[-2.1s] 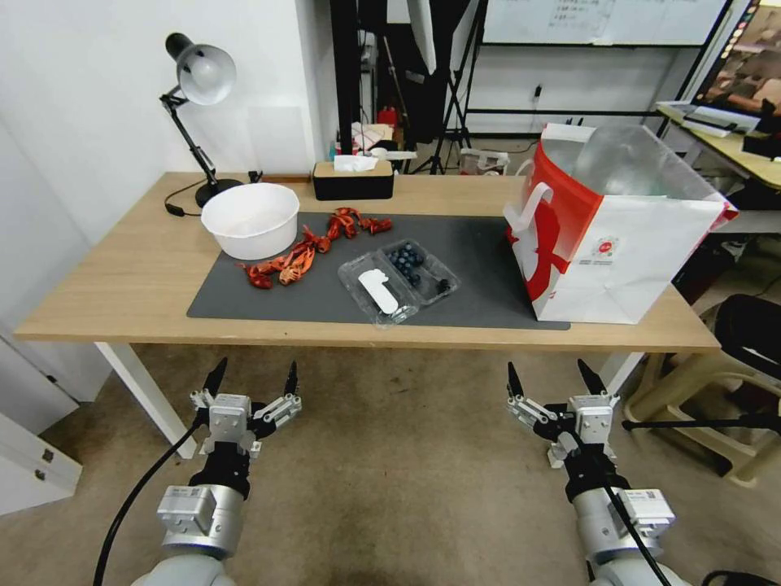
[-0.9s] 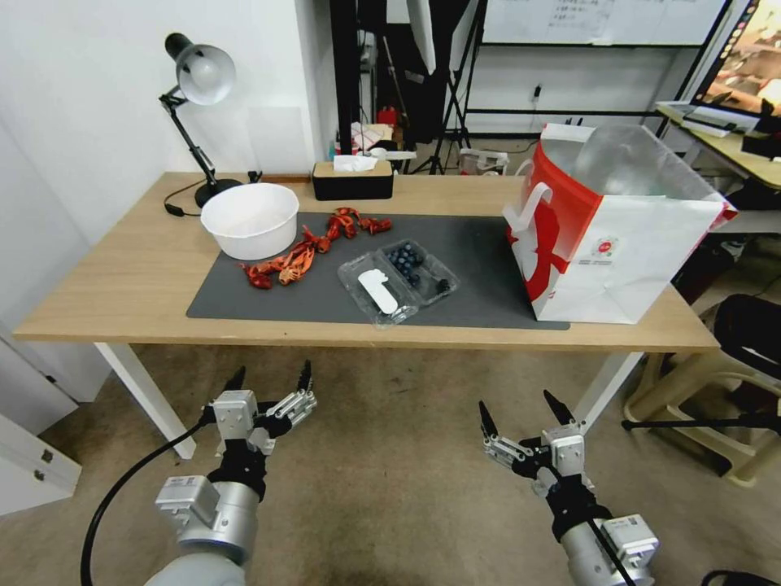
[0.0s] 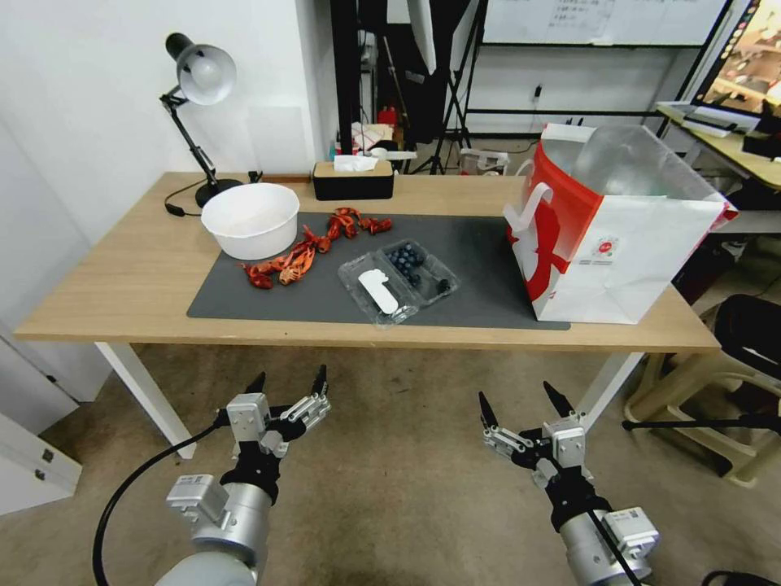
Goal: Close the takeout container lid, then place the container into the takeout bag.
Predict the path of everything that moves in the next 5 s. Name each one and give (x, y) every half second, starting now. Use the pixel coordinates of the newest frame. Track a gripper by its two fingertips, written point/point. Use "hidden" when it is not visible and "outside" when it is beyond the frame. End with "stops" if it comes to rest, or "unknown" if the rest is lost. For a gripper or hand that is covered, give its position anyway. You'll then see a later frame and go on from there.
robot's left gripper: (267, 374)/(324, 366) (282, 376)/(337, 370) (332, 340)/(381, 345) (404, 345)/(449, 368) (432, 322)/(477, 340) (428, 319)/(474, 334) (417, 319)/(462, 333) (406, 311)/(451, 322) (382, 305)/(426, 314) (372, 308)/(417, 317) (294, 332)/(348, 339)
robot's right gripper: (543, 383)/(481, 394) (549, 380)/(486, 391) (546, 384)/(484, 396) (544, 390)/(482, 403) (545, 393)/(482, 409) (542, 396)/(481, 413) (542, 396)/(481, 411) (539, 400)/(480, 414) (536, 403)/(477, 419) (534, 403)/(474, 420) (535, 396)/(474, 412)

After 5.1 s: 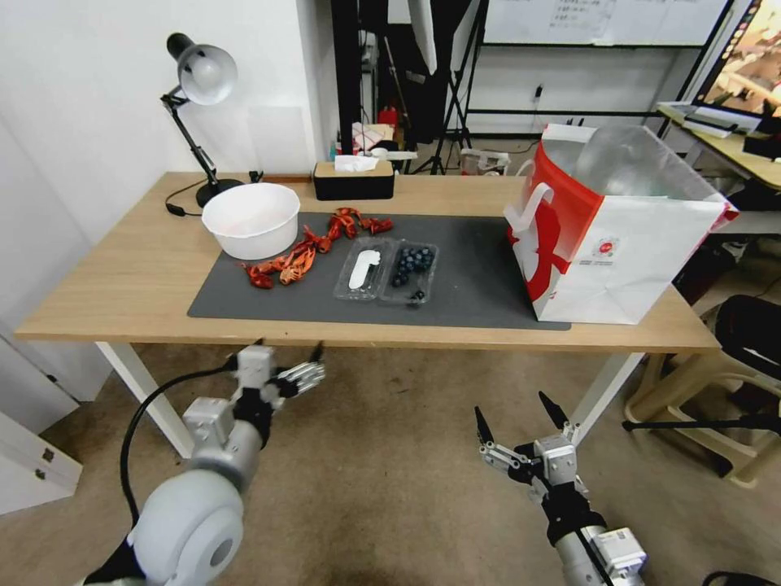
robot's left gripper: (271, 337)/(327, 341) (229, 381)/(288, 377) (239, 387)/(297, 383) (244, 382)/(301, 379) (251, 373)/(307, 371) (279, 355)/(330, 347) (312, 337)/(357, 322) (313, 335)/(358, 322) (352, 305)/(384, 277) (371, 304)/(400, 271) (367, 305)/(396, 272)
robot's right gripper: (537, 395)/(476, 410) (546, 382)/(483, 395) (543, 382)/(482, 394) (541, 377)/(481, 389) (545, 368)/(484, 379) (552, 355)/(489, 364) (546, 344)/(484, 350) (526, 331)/(469, 340) (520, 336)/(464, 345) (524, 340)/(467, 350) (526, 344)/(469, 352)

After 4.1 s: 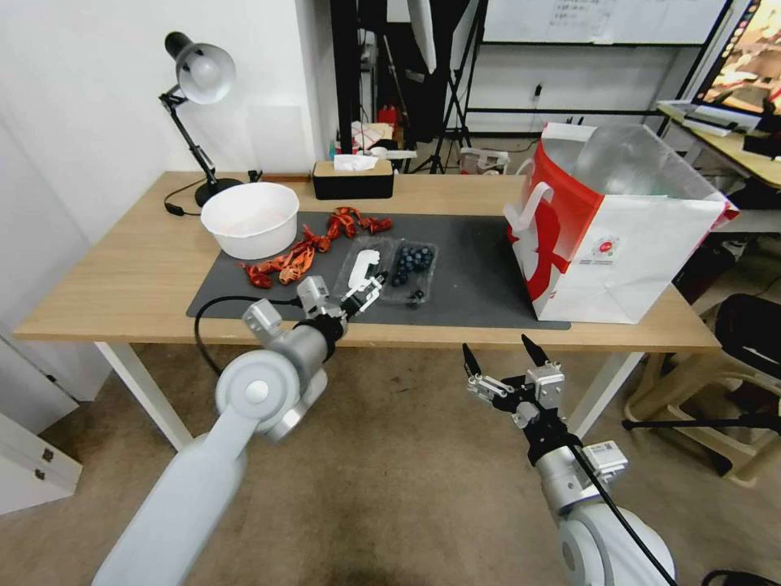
clear plastic blueberry container: (387, 271) (387, 271) (388, 270) (389, 269) (396, 266) (402, 264) (411, 262) (423, 264) (430, 262) stops
robot's left gripper: (359, 303)/(389, 272) (371, 306)/(401, 273) (367, 305)/(396, 272) (366, 305)/(395, 272) (364, 301)/(392, 267) (373, 278)/(399, 246) (387, 262)/(423, 248) (407, 259)/(446, 250) (446, 256)/(487, 248) (446, 271)/(478, 256) (448, 276)/(458, 274)
robot's right gripper: (522, 337)/(465, 346) (524, 341)/(467, 350) (526, 344)/(469, 353) (526, 346)/(469, 355) (525, 348)/(467, 356) (525, 351)/(467, 361) (527, 353)/(468, 363) (534, 354)/(473, 365) (543, 357)/(480, 368) (544, 357)/(480, 369) (544, 353)/(482, 362)

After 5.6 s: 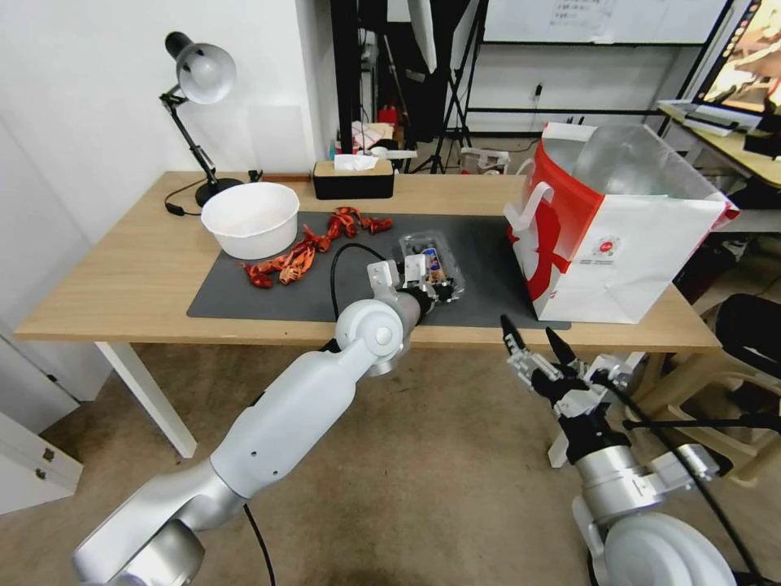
robot's left gripper: (453, 280)/(453, 280) (446, 280)/(446, 280) (442, 282)/(442, 282) (443, 282)/(443, 282) (436, 282)/(436, 282) (434, 280)/(434, 280) stops
robot's right gripper: (547, 331)/(502, 321) (541, 296)/(525, 267) (526, 282)/(509, 250) (522, 267)/(499, 237) (504, 256)/(476, 229) (485, 246)/(452, 225) (469, 262)/(433, 248) (457, 267)/(421, 254) (457, 269)/(421, 256) (453, 271)/(417, 257) (448, 273)/(416, 260)

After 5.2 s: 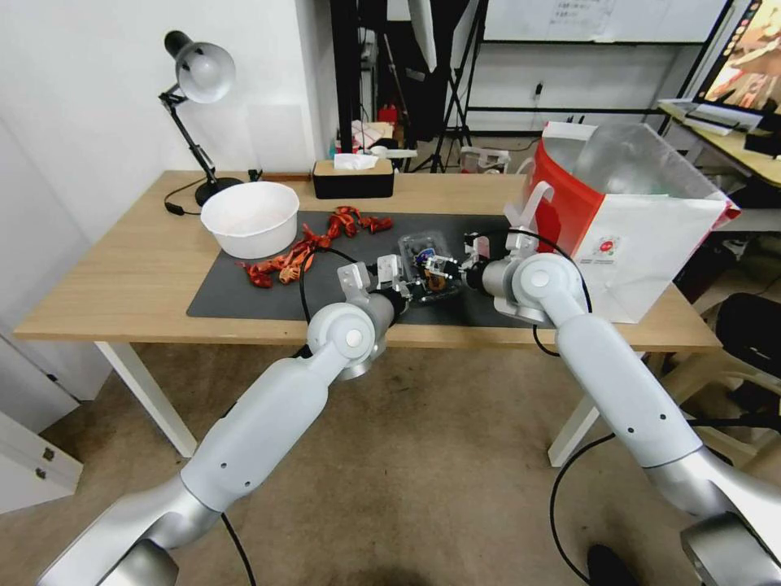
clear plastic blueberry container: (430, 265) (426, 266) (428, 267) (427, 265) (421, 253) (423, 237) (446, 182) (516, 77) hidden hidden hidden
robot's left gripper: (429, 278)/(429, 278) (428, 277)/(428, 277) (422, 274)/(422, 274) (365, 263)/(365, 263) (308, 283)/(318, 285) (254, 316)/(295, 320) (231, 349)/(287, 349) (233, 354)/(289, 354) (250, 356)/(305, 358) stops
robot's right gripper: (446, 274)/(420, 263) (442, 269)/(436, 267) (440, 273)/(440, 273) (439, 265)/(439, 265) (432, 253)/(432, 253) (436, 238)/(436, 238) (447, 186)/(447, 186) (586, 58)/(586, 58) (674, 102)/(673, 102) (654, 145)/(641, 139) (661, 160)/(620, 145)

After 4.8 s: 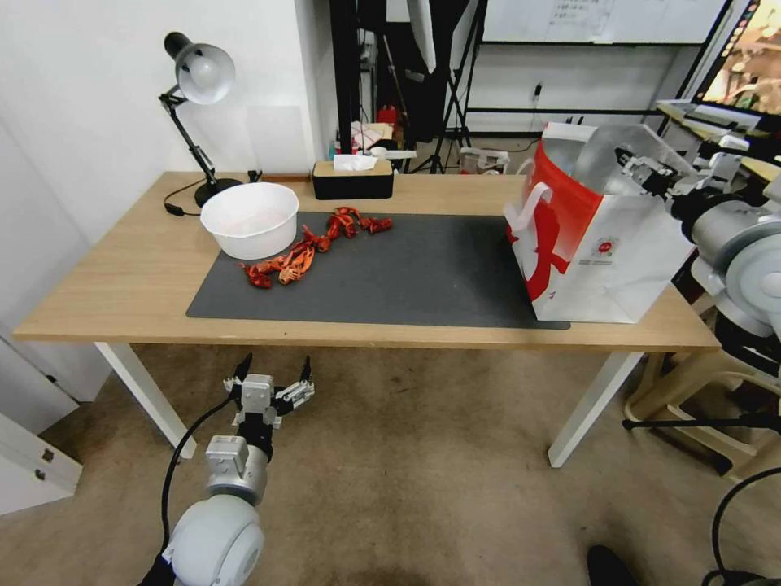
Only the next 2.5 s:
robot's right gripper: (656, 157)/(628, 147) (661, 143)/(604, 133) (618, 186)/(555, 201) (621, 310)/(557, 310) (602, 360)/(540, 356) (597, 360)/(537, 357)

